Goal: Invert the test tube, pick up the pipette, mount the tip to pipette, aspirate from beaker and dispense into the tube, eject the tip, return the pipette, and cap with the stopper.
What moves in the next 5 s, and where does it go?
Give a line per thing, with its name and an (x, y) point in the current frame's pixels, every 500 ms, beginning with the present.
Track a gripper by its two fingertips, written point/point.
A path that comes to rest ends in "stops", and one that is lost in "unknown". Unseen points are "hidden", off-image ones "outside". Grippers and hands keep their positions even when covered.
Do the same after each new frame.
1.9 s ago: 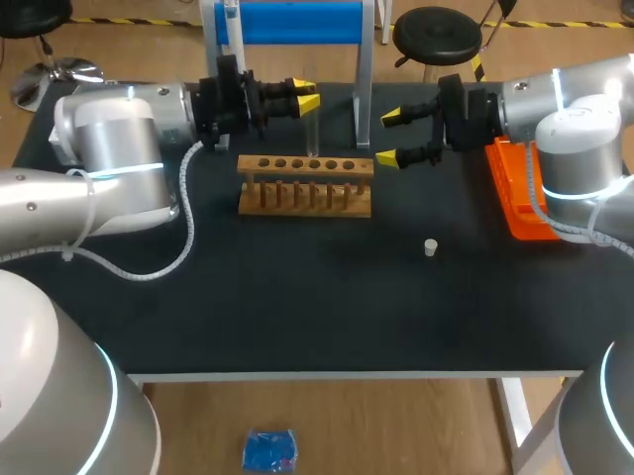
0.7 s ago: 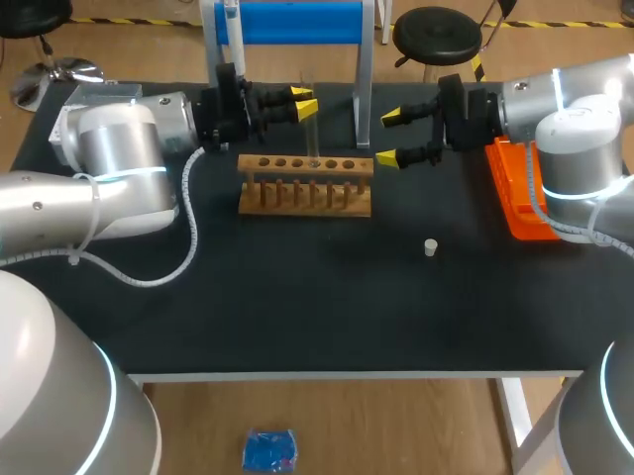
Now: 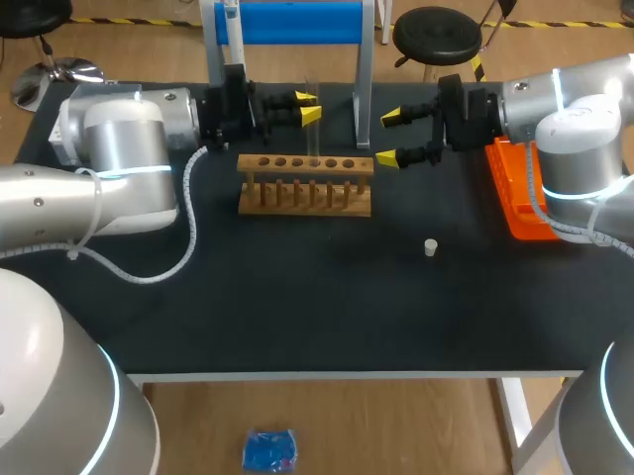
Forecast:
clear glass test tube: (313, 122) (314, 126) (314, 131) (314, 135) (312, 138) (311, 141) (310, 142) (312, 140) (311, 139) (311, 141) (311, 144)
robot's left gripper: (318, 101)/(321, 108) (320, 105)/(323, 112) (320, 110)/(323, 117) (320, 116)/(323, 122) (319, 117)/(322, 124) (314, 121)/(316, 127) (313, 122)/(316, 128) (315, 119)/(318, 125) (316, 120)/(318, 125) (316, 122)/(319, 127) (314, 125)/(317, 130)

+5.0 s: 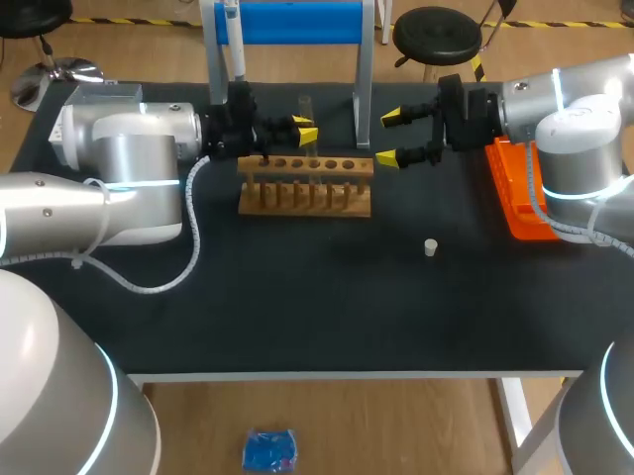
robot's left gripper: (314, 125)/(317, 130) (314, 127)/(317, 133) (317, 128)/(320, 134) (313, 119)/(324, 142) (304, 113)/(318, 139) (306, 113)/(316, 132) (313, 119)/(316, 125) (315, 120)/(317, 126) (313, 116)/(320, 129) (293, 104)/(309, 132) (245, 100)/(268, 129)

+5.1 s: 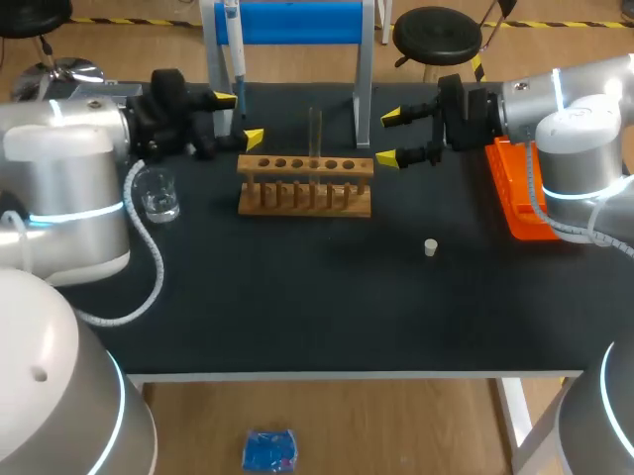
robot's left gripper: (239, 102)/(262, 131) (234, 104)/(258, 133) (190, 98)/(218, 128) (96, 76)/(129, 105) (59, 86)/(91, 109) (56, 92)/(88, 113) (56, 93)/(88, 114) (51, 92)/(84, 113) (56, 101)/(90, 115) (61, 100)/(96, 109) (69, 99)/(101, 104)

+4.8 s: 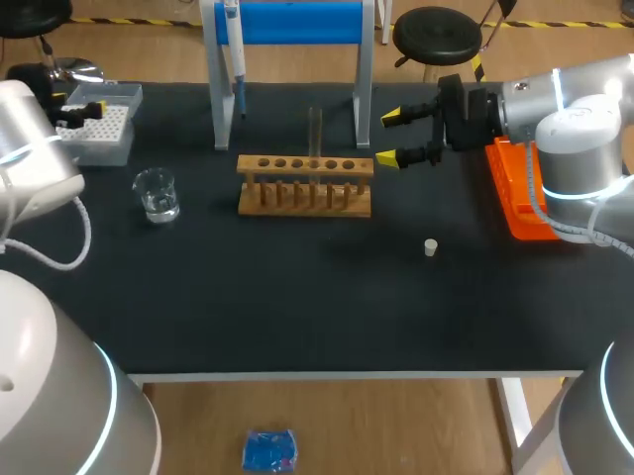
robot's left gripper: (67, 98)/(103, 104) (73, 101)/(98, 104) (79, 101)/(100, 104) (82, 102)/(101, 105) (84, 102)/(102, 105) (85, 104)/(101, 106) (88, 106)/(100, 108) (92, 106)/(98, 107) (94, 106)/(97, 107) (93, 102)/(95, 103) (89, 92)/(91, 93)

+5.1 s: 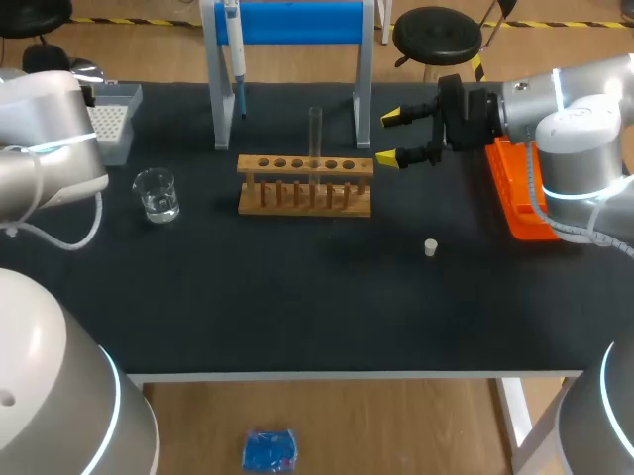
translucent blue pipette tip: hidden hidden (90, 76) (105, 69) (121, 61) (136, 53) (149, 68) (163, 82) (175, 96) (203, 103) (252, 112)
robot's left gripper: (88, 90)/(91, 90) (87, 78)/(90, 79) (90, 56)/(93, 58) (84, 59)/(87, 60) (105, 38)/(108, 40) (140, 37)/(142, 39) (177, 59)/(177, 61) (181, 73)/(181, 75) (181, 75)/(181, 77) (212, 79)/(212, 82) (261, 87)/(262, 89)

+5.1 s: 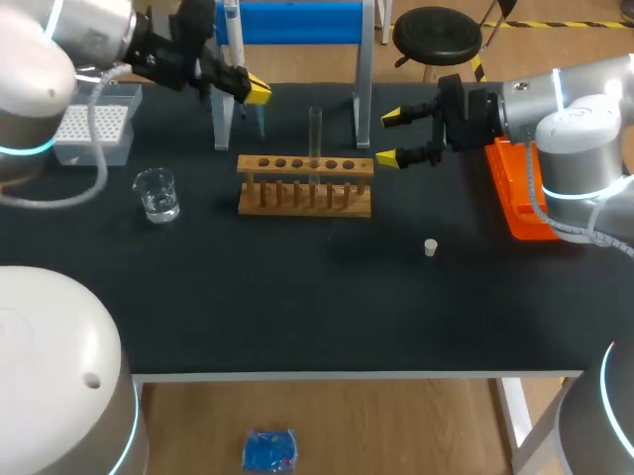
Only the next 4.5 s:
translucent blue pipette tip: (260, 116) (287, 136) (302, 144) stops
robot's left gripper: (268, 92)/(268, 94) (294, 113)/(295, 115) (310, 125)/(311, 128) stops
robot's right gripper: (374, 157)/(378, 125) (374, 157)/(378, 125) (374, 157)/(378, 125) (377, 154)/(378, 117) (421, 164)/(417, 118) (407, 189)/(399, 144) (349, 183)/(345, 141) (310, 171)/(309, 132) (295, 161)/(296, 131) (293, 152)/(293, 140)

